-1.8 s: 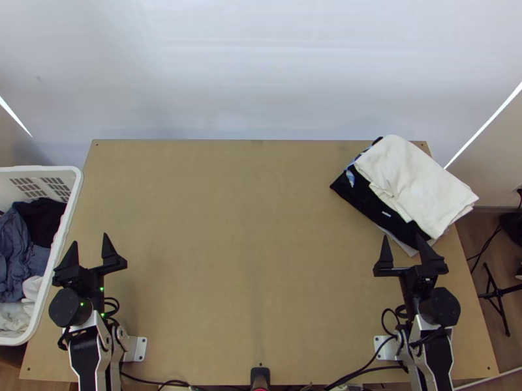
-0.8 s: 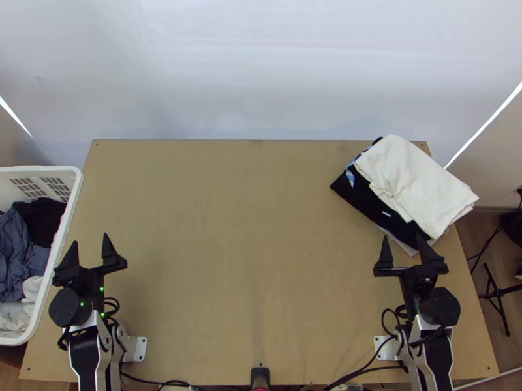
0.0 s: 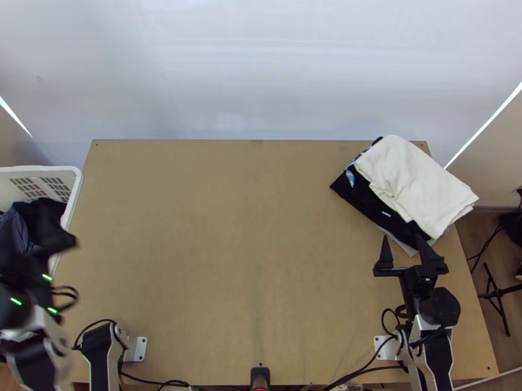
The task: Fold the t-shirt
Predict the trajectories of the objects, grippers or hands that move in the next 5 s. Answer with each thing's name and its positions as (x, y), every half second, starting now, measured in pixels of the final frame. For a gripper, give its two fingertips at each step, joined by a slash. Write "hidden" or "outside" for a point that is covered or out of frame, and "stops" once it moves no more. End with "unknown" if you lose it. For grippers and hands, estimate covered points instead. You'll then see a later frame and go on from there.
off-white t-shirt: hidden (31, 292) (31, 292) (31, 292) (31, 286) (42, 267) (71, 237) (99, 207) (143, 209) (218, 217) (291, 203)
robot's left gripper: (11, 217)/(50, 202) outside outside (19, 281)/(27, 255) (46, 284)/(50, 270) outside outside (74, 133)/(74, 133) (220, 192)/(220, 192) (300, 224)/(300, 224) (300, 92)/(300, 92)

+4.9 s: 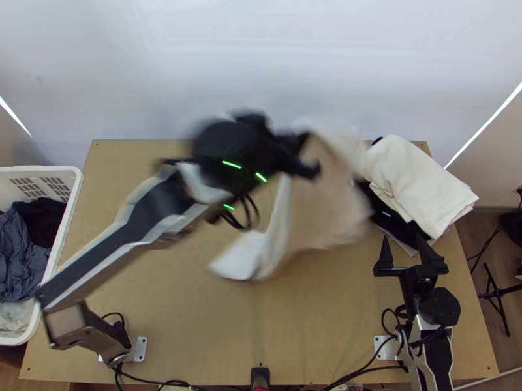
off-white t-shirt: (303, 205) (241, 196) (210, 204) (197, 218) stops
robot's left gripper: (319, 134)/(319, 134) (179, 76)/(179, 76) (156, 212)/(156, 212) (138, 262)/(138, 262) (118, 241)/(144, 244) (102, 216)/(129, 209) (74, 222)/(103, 208) (78, 210)/(107, 196) (94, 195)/(122, 183) (102, 192)/(130, 182) (103, 191)/(131, 181)
robot's right gripper: (382, 236)/(416, 234) (382, 236)/(416, 234) (382, 236)/(416, 234) (382, 236)/(416, 234) (382, 236)/(416, 234) (382, 236)/(416, 234) (377, 237)/(410, 234) (358, 233)/(386, 227) (313, 188)/(341, 183) (254, 196)/(277, 193) (230, 198)/(248, 194)

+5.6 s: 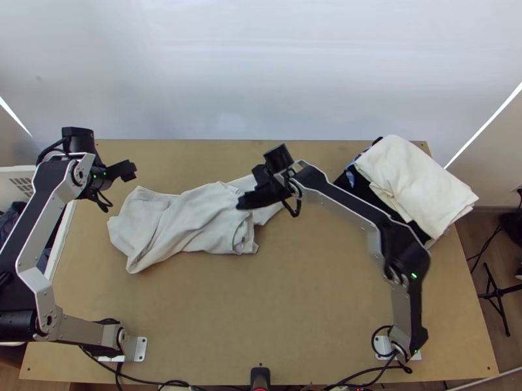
off-white t-shirt: (194, 221) (196, 228) (198, 233) (198, 233) (198, 233) (198, 233) (199, 232) (205, 229) (212, 226) stops
robot's left gripper: (104, 186)/(132, 176) (107, 181)/(134, 171) (109, 175)/(136, 165) (107, 168)/(134, 157) (102, 166)/(130, 156) (99, 165)/(127, 155) (94, 164)/(122, 153) (101, 184)/(131, 183) (125, 184)/(152, 190) (144, 211)/(167, 221) (138, 203)/(162, 212)
robot's right gripper: (235, 209)/(235, 209) (249, 274)/(250, 274) (241, 271)/(259, 259) (241, 240)/(253, 231) (241, 235)/(251, 228) (237, 237)/(249, 229) (242, 229)/(243, 229) (265, 205)/(266, 205) (297, 216)/(297, 216) stops

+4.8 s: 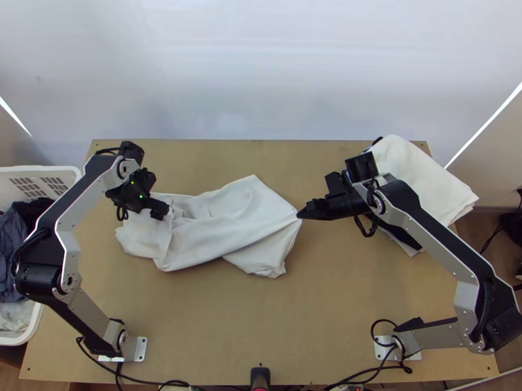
off-white t-shirt: (213, 226) (213, 226) (213, 226) (209, 193) (219, 210) (229, 218) (238, 223) (241, 227) stops
robot's left gripper: (140, 212)/(164, 220) (137, 204)/(160, 211) (152, 199)/(152, 199) (112, 120)/(112, 120) (113, 192)/(113, 192) (153, 249)/(153, 249) (153, 250)/(153, 250) (151, 220)/(171, 230) (161, 208)/(174, 207) (163, 224)/(173, 220) (166, 229)/(176, 226)
robot's right gripper: (296, 216)/(296, 216) (295, 217)/(295, 217) (296, 217)/(296, 217) (307, 204)/(307, 204) (320, 202)/(320, 202) (322, 199)/(322, 200) (342, 226)/(342, 226) (358, 234)/(358, 234) stops

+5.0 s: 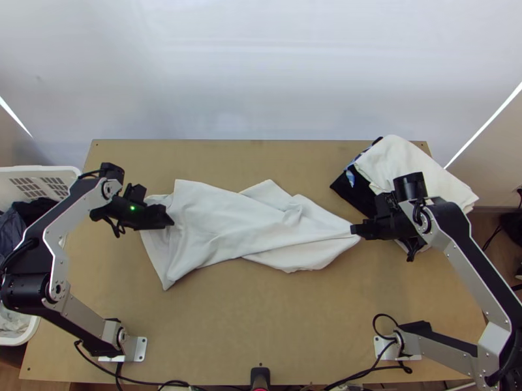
off-white t-shirt: (241, 229) (241, 229) (241, 229) (241, 229) (240, 227) (232, 197) (225, 149) (238, 107) (253, 129) (265, 167) (266, 110)
robot's left gripper: (166, 229)/(176, 226) (167, 231)/(177, 228) (168, 232)/(178, 230) (171, 231)/(181, 229) (179, 227)/(179, 227) (131, 155)/(131, 155) (95, 73)/(95, 73) (17, 31)/(17, 31) outside outside outside
robot's right gripper: (356, 233)/(357, 233) (354, 233)/(354, 233) (353, 234)/(354, 234) (353, 236)/(354, 236) (353, 235)/(354, 235) (351, 174)/(352, 174) (346, 84)/(347, 85) (429, 34)/(430, 34) outside outside outside

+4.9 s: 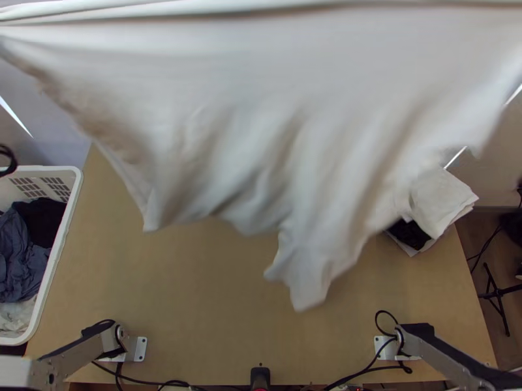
off-white t-shirt: (265, 114) (272, 87) (279, 156) (269, 220) (243, 242) (242, 235) (242, 229) (242, 224) (242, 223) (242, 225) (242, 229)
robot's left gripper: outside outside outside (48, 127)/(48, 127) (108, 159)/(108, 159) (131, 147)/(131, 147) (141, 142)/(141, 142) (145, 138)/(145, 138) (147, 141)/(147, 141) (145, 148)/(145, 148) (145, 158)/(145, 158)
robot's right gripper: outside outside outside (484, 132)/(485, 132) (350, 163)/(351, 163) (335, 143)/(336, 143) (337, 130)/(337, 130) (333, 133)/(333, 133) (332, 136)/(332, 136) (337, 147)/(337, 147) (339, 169)/(339, 169)

